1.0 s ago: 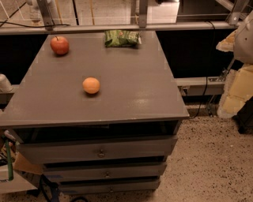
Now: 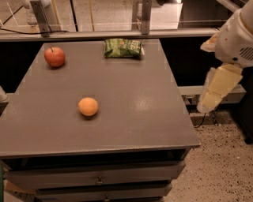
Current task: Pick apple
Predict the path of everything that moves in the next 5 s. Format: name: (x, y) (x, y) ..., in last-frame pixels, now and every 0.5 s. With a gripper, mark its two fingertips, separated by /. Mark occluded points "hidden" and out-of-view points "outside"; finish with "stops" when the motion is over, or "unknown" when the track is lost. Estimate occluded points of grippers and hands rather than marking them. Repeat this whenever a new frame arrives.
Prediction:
robot gripper: (202, 110)/(202, 47) (166, 99)/(172, 45) (138, 90)/(148, 39) (124, 87)/(136, 37) (110, 84)/(123, 37) (92, 79)/(107, 38) (74, 75)/(91, 42) (58, 76)/(78, 45) (47, 77)/(69, 47) (38, 74)/(61, 46) (36, 70)/(56, 46)

